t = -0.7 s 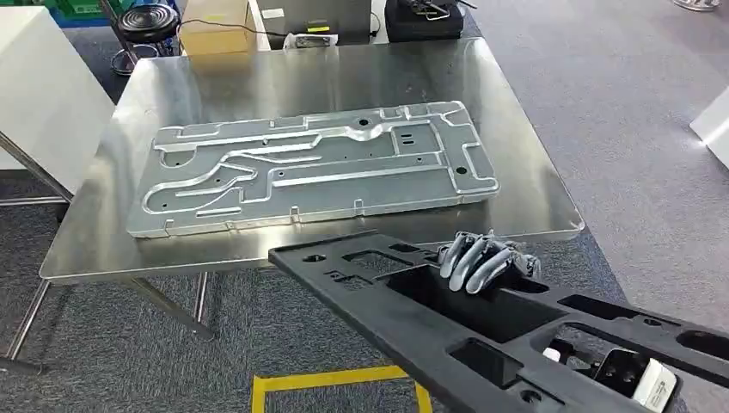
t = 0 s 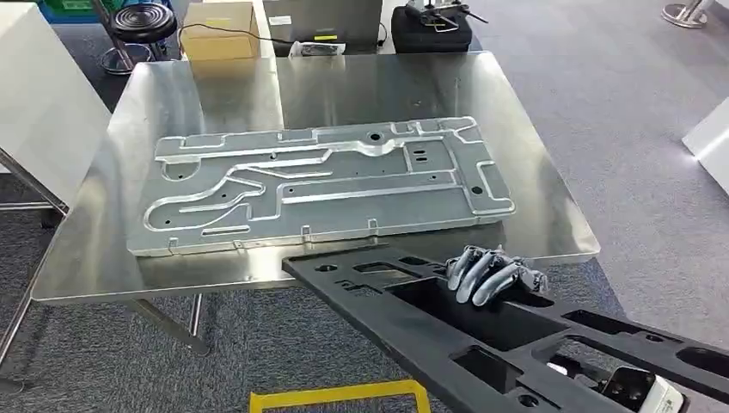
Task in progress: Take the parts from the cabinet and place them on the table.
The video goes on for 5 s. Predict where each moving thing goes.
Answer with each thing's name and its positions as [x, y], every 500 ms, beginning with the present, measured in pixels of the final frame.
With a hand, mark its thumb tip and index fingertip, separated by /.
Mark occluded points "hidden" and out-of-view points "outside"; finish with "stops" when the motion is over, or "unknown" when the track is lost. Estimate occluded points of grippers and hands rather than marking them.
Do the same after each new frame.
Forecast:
black plastic panel: [540, 346] [513, 239] [485, 133] [450, 82] [403, 134] [364, 174] [346, 199] [340, 205] [350, 203] stops
right robot hand: [487, 317]/[452, 287] [496, 239]/[477, 210] [505, 161]/[502, 132] [483, 118]/[487, 89] [414, 147]/[412, 121] [371, 183]/[364, 158] [351, 206]/[344, 182] [344, 207]/[337, 172] [359, 175]/[340, 118] [460, 156]/[468, 78] outside

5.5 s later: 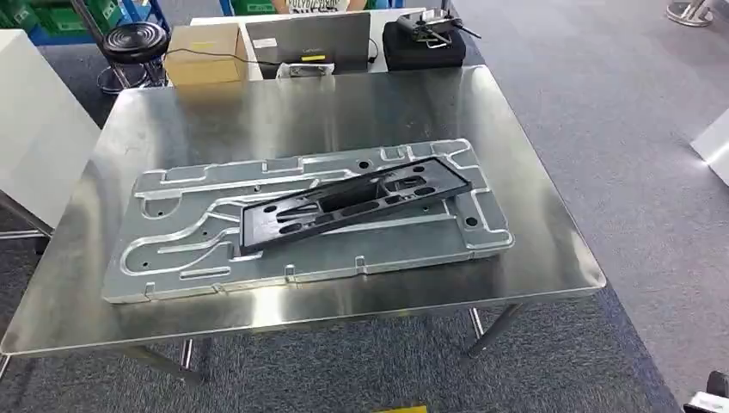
black plastic panel: [355, 204] [361, 177] [352, 149] [351, 126] [346, 107] [352, 84] [344, 64] [346, 51] [348, 47] [341, 46] [342, 46]

